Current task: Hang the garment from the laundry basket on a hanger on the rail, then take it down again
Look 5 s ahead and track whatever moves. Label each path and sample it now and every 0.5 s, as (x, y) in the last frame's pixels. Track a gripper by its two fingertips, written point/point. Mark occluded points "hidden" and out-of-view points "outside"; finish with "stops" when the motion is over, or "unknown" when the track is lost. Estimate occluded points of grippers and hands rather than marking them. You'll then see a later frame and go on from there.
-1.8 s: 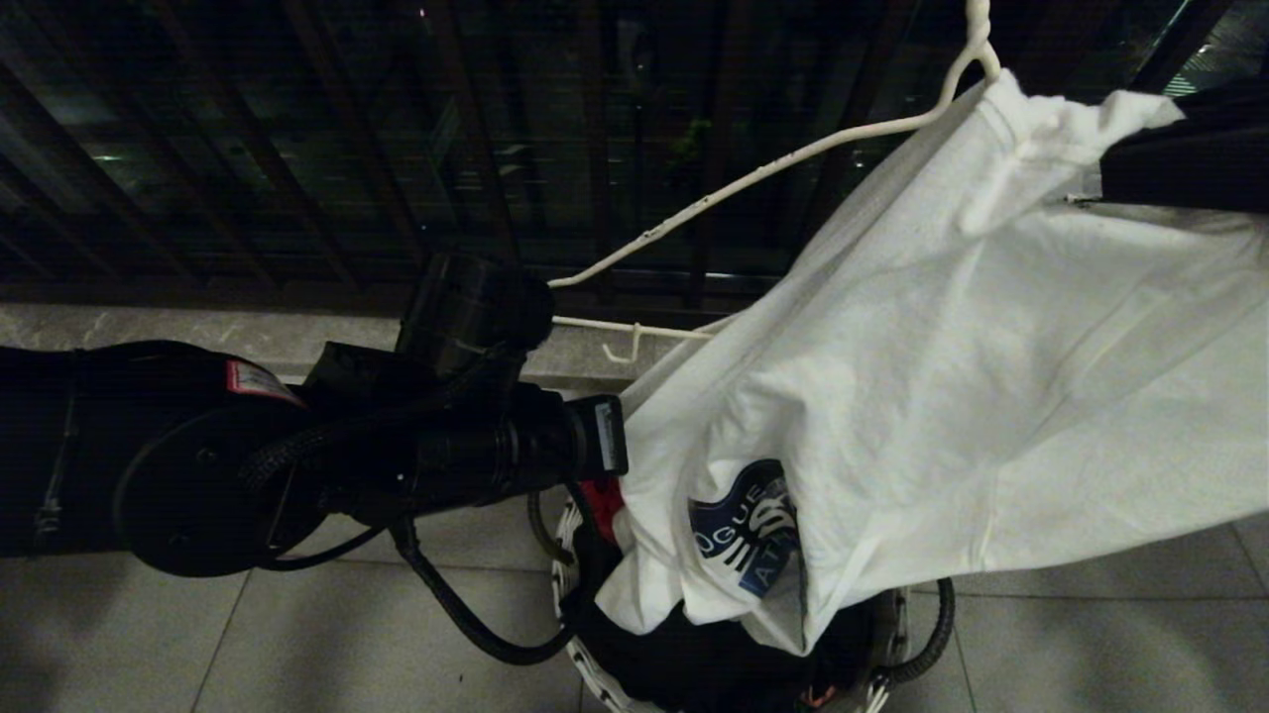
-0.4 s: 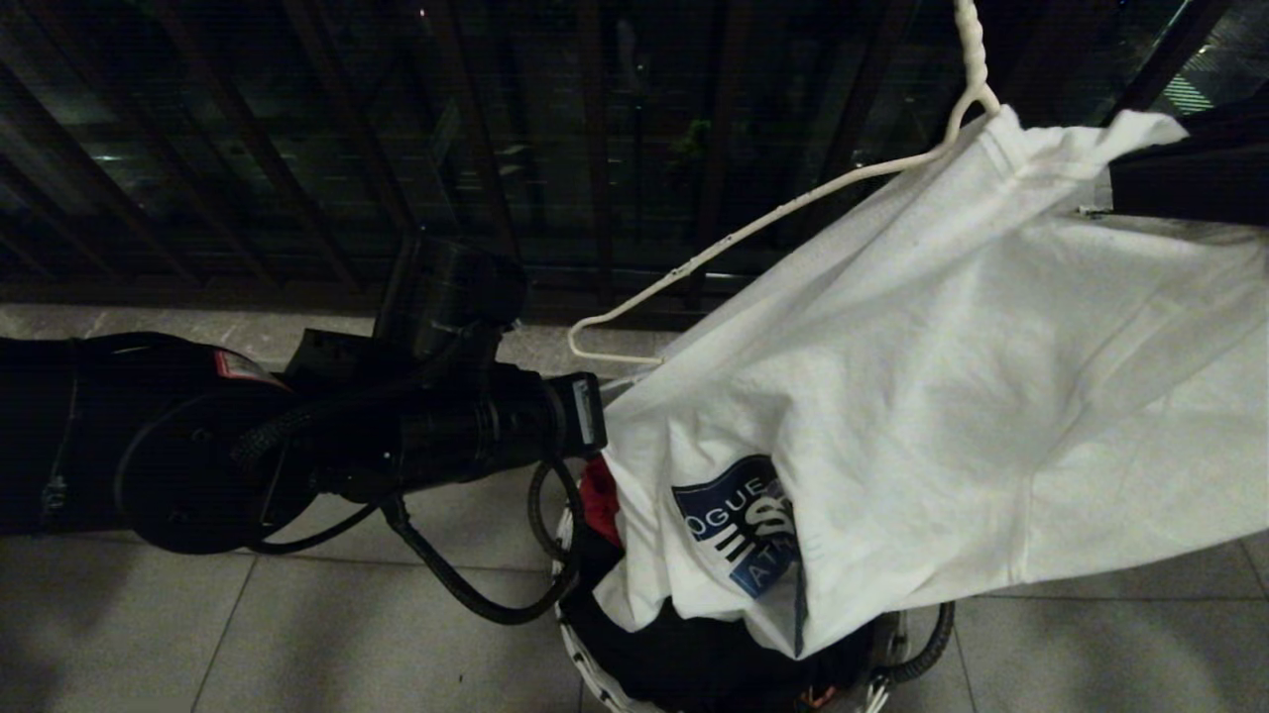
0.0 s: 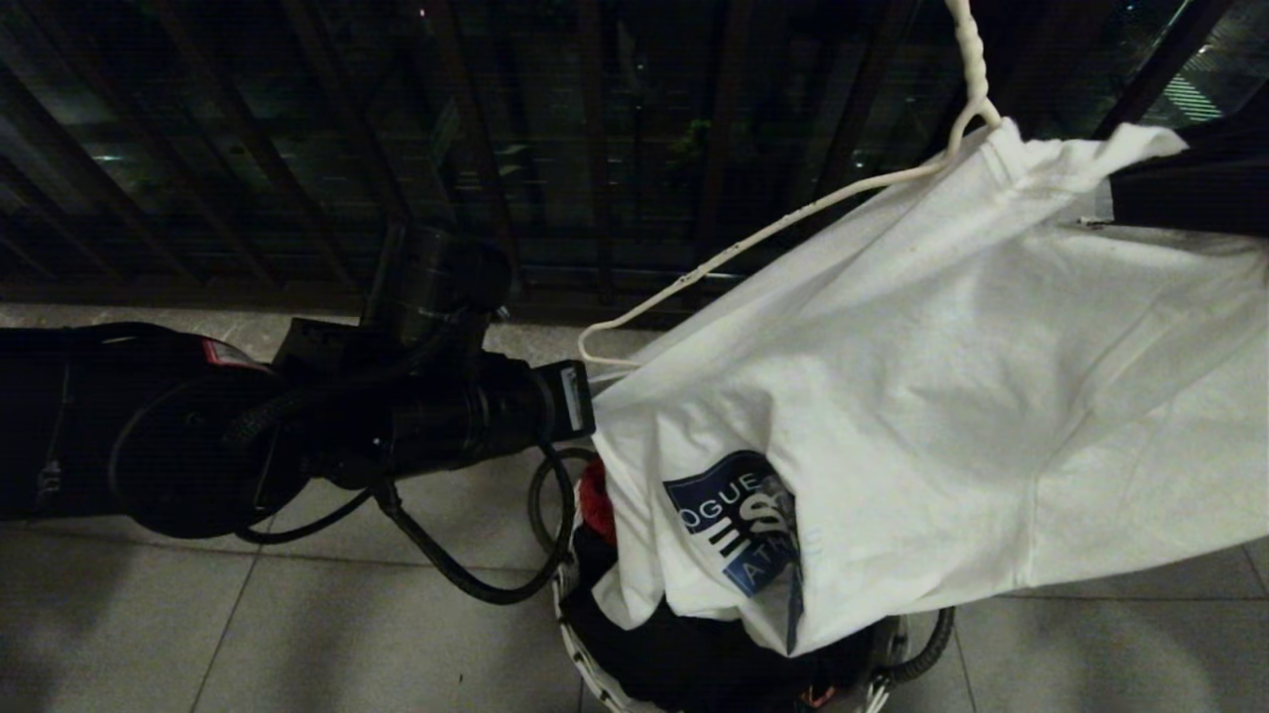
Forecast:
white printed T-shirt: (938, 390) (931, 407) (922, 428) (892, 403) (863, 377) (843, 357) (843, 348) (841, 340) (831, 338) (816, 339) (786, 345)
white wire hanger: (952, 250) (947, 275) (932, 303) (898, 280) (865, 257) (846, 237) (855, 224) (858, 214) (833, 212) (800, 214) (751, 227)
robot's left gripper: (578, 403)/(582, 402) (566, 390)/(570, 389) (560, 376)/(564, 375) (552, 333)/(557, 332) (561, 237)/(566, 235) (572, 93)/(577, 90) (549, 96)/(555, 94) (522, 113)/(527, 111) (563, 108)/(569, 106) (587, 101)/(593, 98) (621, 93)/(627, 91)
robot's right gripper: (1044, 199)/(1042, 191) (1034, 229)/(1032, 221) (1007, 271)/(1006, 263) (942, 283)/(941, 276) (905, 261)/(905, 255) (864, 203)/(865, 198) (854, 186)/(856, 181) (908, 186)/(910, 181) (875, 180)/(877, 175) (826, 185)/(829, 180) (764, 210)/(768, 206)

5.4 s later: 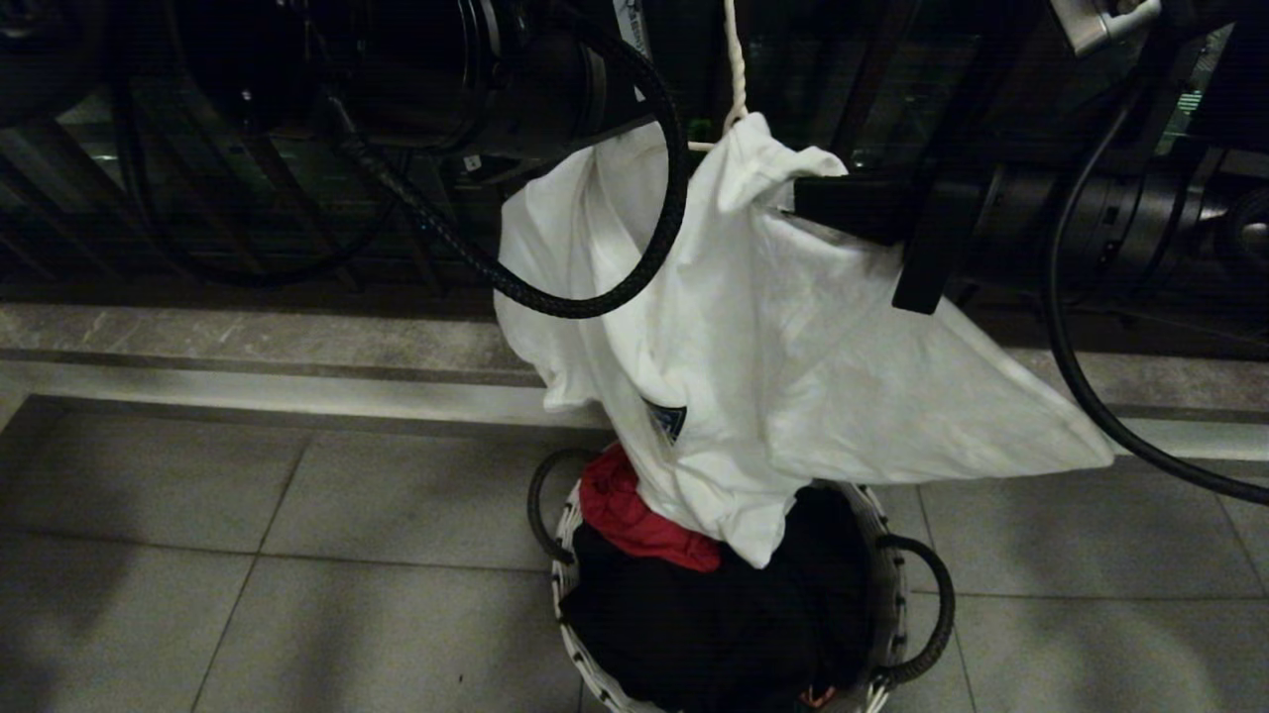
white printed T-shirt: (763, 341) (768, 337) (771, 339) (774, 341) (779, 351) (791, 351) (797, 347) (794, 338) (787, 339) (783, 347) (783, 354)
white wire hanger: (744, 218) (765, 215) (776, 218) (783, 223) (779, 233) (789, 228) (790, 226) (796, 209) (786, 214) (777, 223) (777, 228)
robot's left gripper: (642, 103)/(649, 100) (680, 91)/(687, 87) (732, 57)/(740, 53) (759, 60)/(768, 54) (698, 137)/(810, 85) (639, 186)/(808, 120) (569, 271)/(757, 234) (452, 218)/(590, 198) (423, 177)/(427, 177) (468, 183)/(470, 183) (454, 195)/(456, 196)
robot's right gripper: (756, 194)/(760, 191) (781, 193)/(784, 191) (824, 194)/(826, 192) (807, 218)/(809, 215) (802, 220)/(804, 217) (804, 213)/(806, 210) (805, 212)/(807, 209) (818, 195)/(820, 193) (817, 200)/(818, 198) (814, 220)/(814, 218) (815, 231)/(814, 229)

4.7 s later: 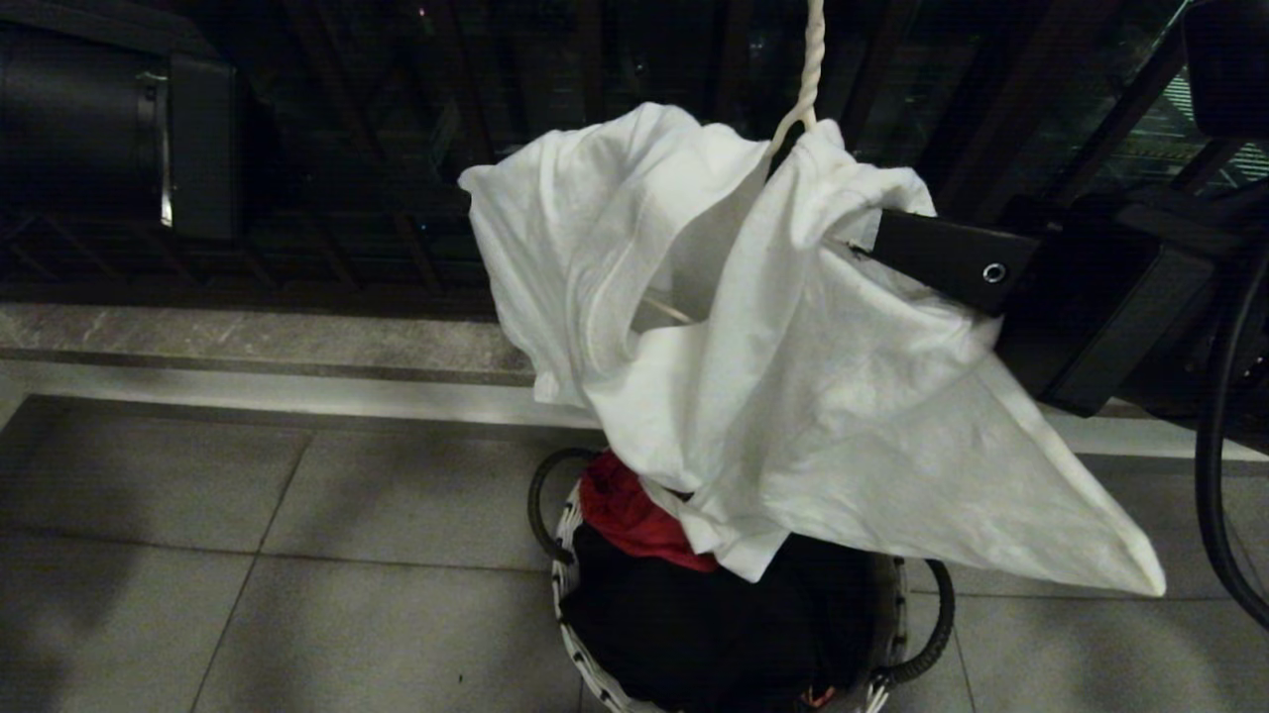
white printed T-shirt: (783, 351) (783, 356) (785, 361) (785, 383) (785, 398) (785, 400) (786, 400) (787, 405) stops
white wire hanger: (775, 226) (777, 229) (774, 236) (767, 255) (769, 271) stops
robot's left gripper: (464, 192)/(466, 193) (456, 200)/(464, 203) (491, 175)/(517, 214) (498, 184)/(520, 280) (491, 168)/(518, 296) (507, 159)/(535, 297) (571, 178)/(599, 313) (637, 200)/(668, 327) (655, 232)/(678, 321) (663, 263)/(668, 283) (661, 259)/(667, 279)
robot's right gripper: (815, 226)/(815, 223) (816, 231)/(816, 229) (814, 238)/(813, 236) (817, 266)/(815, 263) (821, 288)/(818, 285) (818, 294)/(815, 290) (821, 291)/(818, 288) (821, 293)/(817, 289) (821, 292)/(817, 288) (820, 290)/(817, 287) (824, 290)/(812, 278)

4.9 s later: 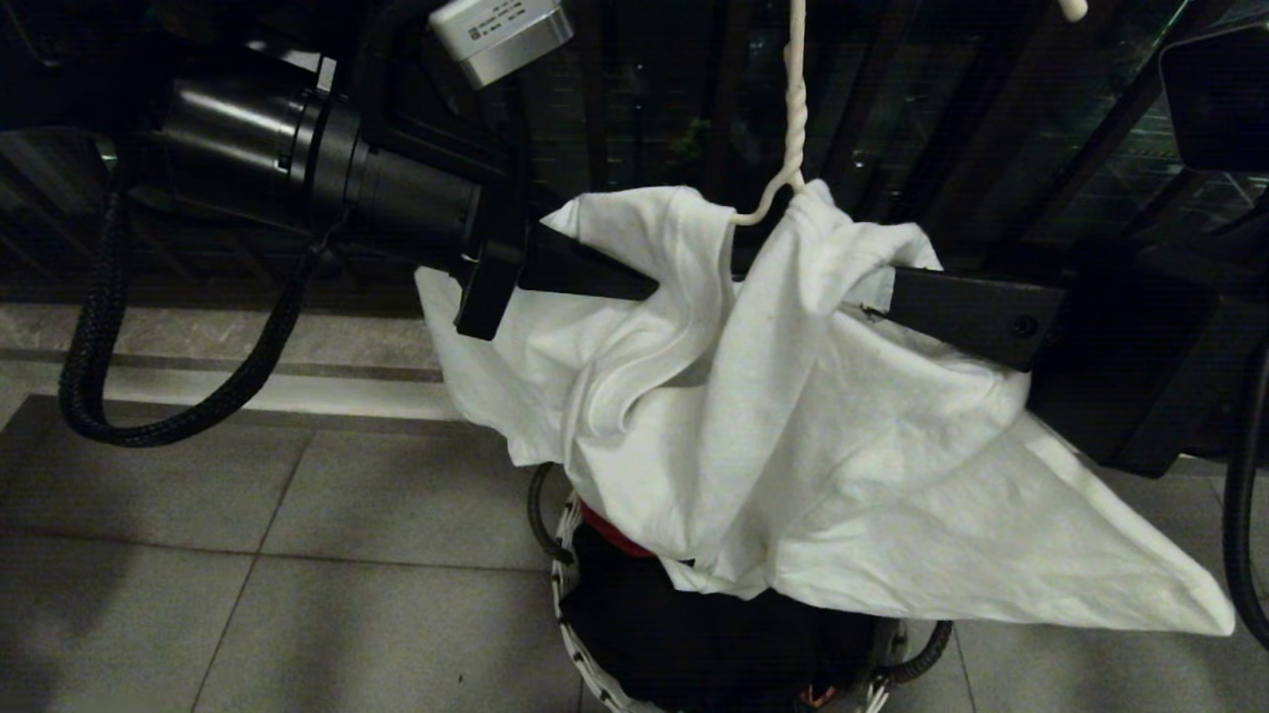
white printed T-shirt: (789, 412) (789, 407) (789, 403) (777, 388) (756, 378) (737, 374) (698, 372) (657, 371) (642, 368) (638, 360) (634, 358)
white wire hanger: (767, 277) (774, 278) (780, 279) (748, 265) (723, 258) (708, 255) (703, 248) (697, 235) (694, 223) (694, 211) (694, 207)
robot's left gripper: (662, 260)/(667, 280) (661, 256)/(666, 276) (666, 261)/(670, 279) (639, 256)/(641, 272) (628, 256)/(630, 272) (615, 259)/(617, 274) (604, 248)/(605, 260) (598, 249)/(599, 255) (590, 224)/(591, 228) stops
robot's right gripper: (819, 289)/(815, 285) (833, 307)/(800, 271) (847, 281)/(814, 245) (860, 260)/(834, 226) (873, 248)/(847, 217) (896, 223)/(869, 197) (896, 195)/(890, 190) (896, 189)/(896, 189) stops

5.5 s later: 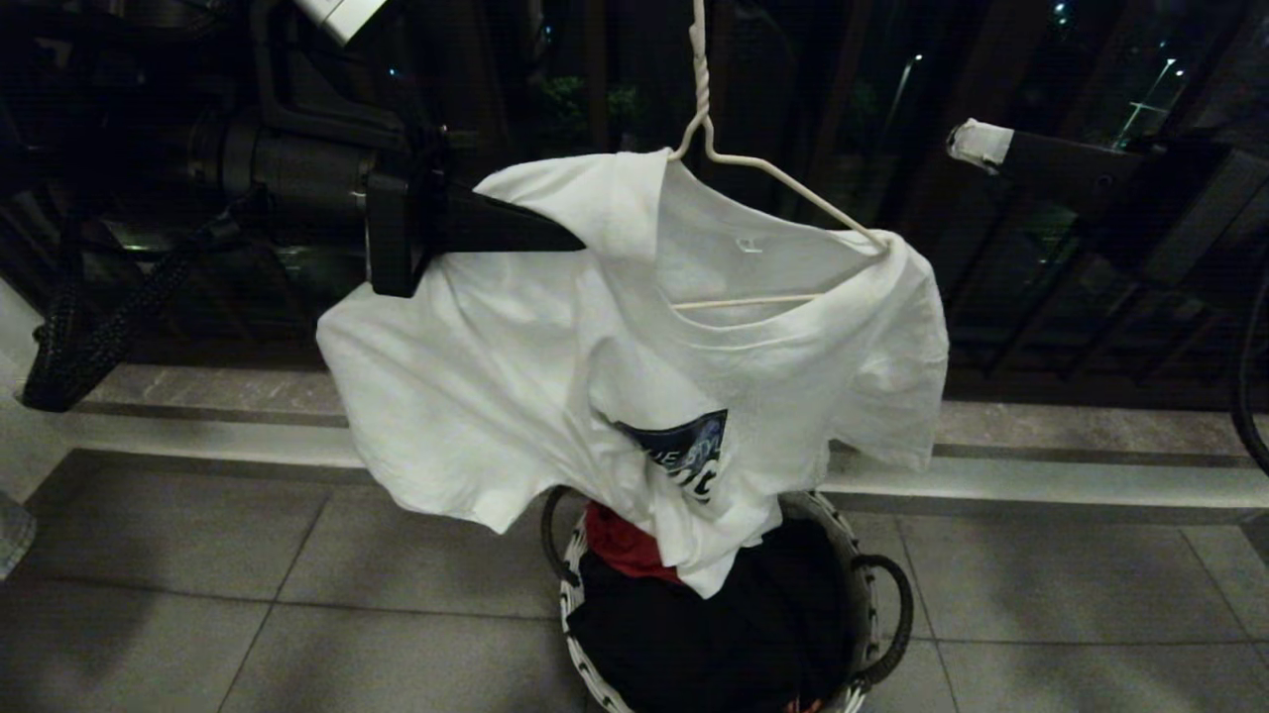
white printed T-shirt: (634, 358) (634, 369) (639, 388) (650, 416) (655, 447) (648, 460) (646, 476) (626, 500) (610, 541) (576, 559) (544, 577)
white wire hanger: (694, 210) (694, 212) (695, 220) (699, 230) (697, 243) (689, 256) (687, 267) (679, 285) (665, 339) (639, 371) (615, 405)
robot's left gripper: (586, 224)/(587, 228) (581, 224)/(582, 228) (581, 226)/(582, 230) (582, 233)/(583, 237) (575, 245)/(576, 249) (569, 246)/(569, 251) (567, 255)/(568, 260) (559, 290)/(559, 295) (530, 350)/(529, 357) (493, 404)/(492, 413) (465, 434)/(462, 443)
robot's right gripper: (953, 148)/(952, 148) (956, 149)/(956, 149) (956, 153)/(955, 153) (961, 148)/(961, 148) (961, 148)/(960, 148) (958, 150)/(958, 150) (966, 143)/(965, 143) (974, 139)/(974, 139) (977, 141)/(977, 141) (1013, 214)/(1013, 213) (1092, 271)/(1090, 270)

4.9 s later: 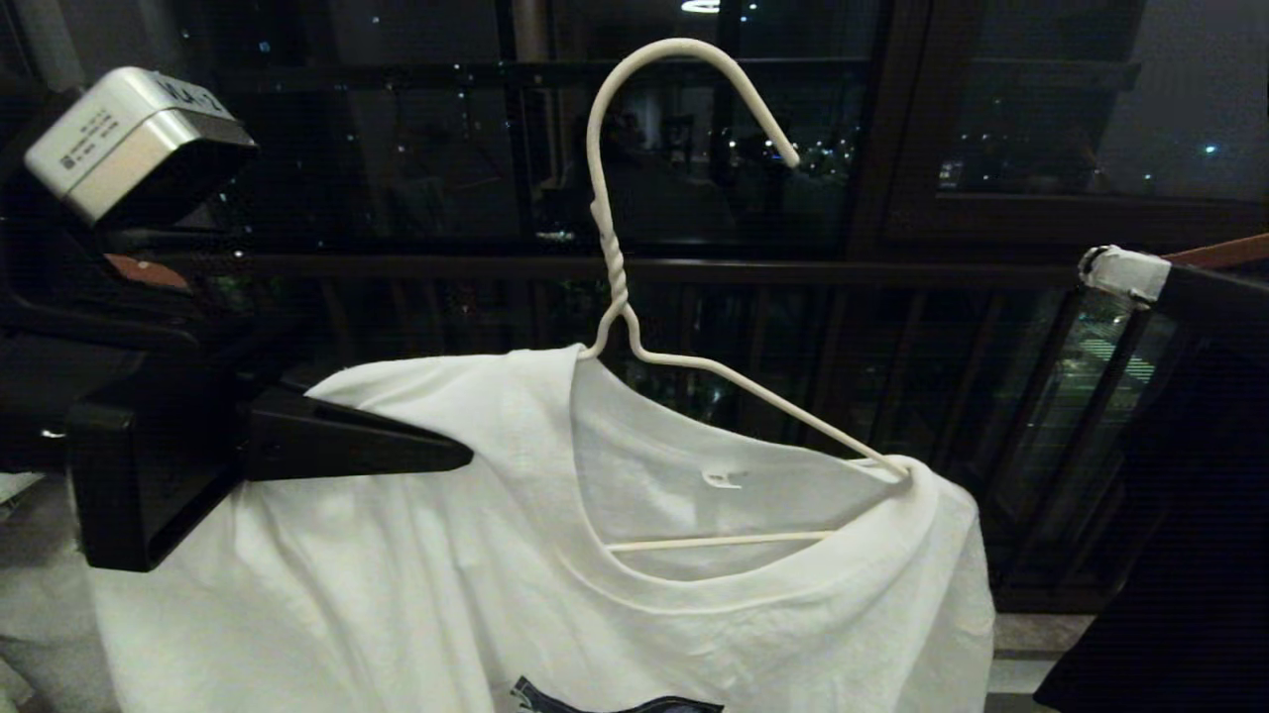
white printed T-shirt: (547, 574) (527, 594) (515, 594) (500, 591) (484, 587) (462, 581) (410, 557) (406, 557) (398, 546) (358, 509) (317, 495)
white wire hanger: (617, 398) (602, 448) (593, 448) (565, 436) (536, 425) (502, 410) (454, 377) (449, 373) (435, 352) (375, 287) (319, 263)
robot's left gripper: (467, 429)/(464, 438) (457, 479)/(454, 488) (452, 482)/(449, 491) (448, 483)/(445, 493) (435, 495)/(431, 505) (360, 462)/(357, 469) (322, 439)/(319, 446) (325, 448)/(322, 455) (298, 436)/(296, 443) (270, 348)/(271, 351) (205, 381)/(206, 385)
robot's right gripper: (1085, 271)/(1084, 270) (1131, 257)/(1130, 256) (1146, 254)/(1144, 253) (1162, 252)/(1161, 251) (1186, 233)/(1184, 232) (1228, 211)/(1226, 210) (1222, 213)/(1220, 212) (1219, 205)/(1217, 205) (1212, 201)/(1210, 201) (1220, 195)/(1218, 195) (1226, 193)/(1223, 193)

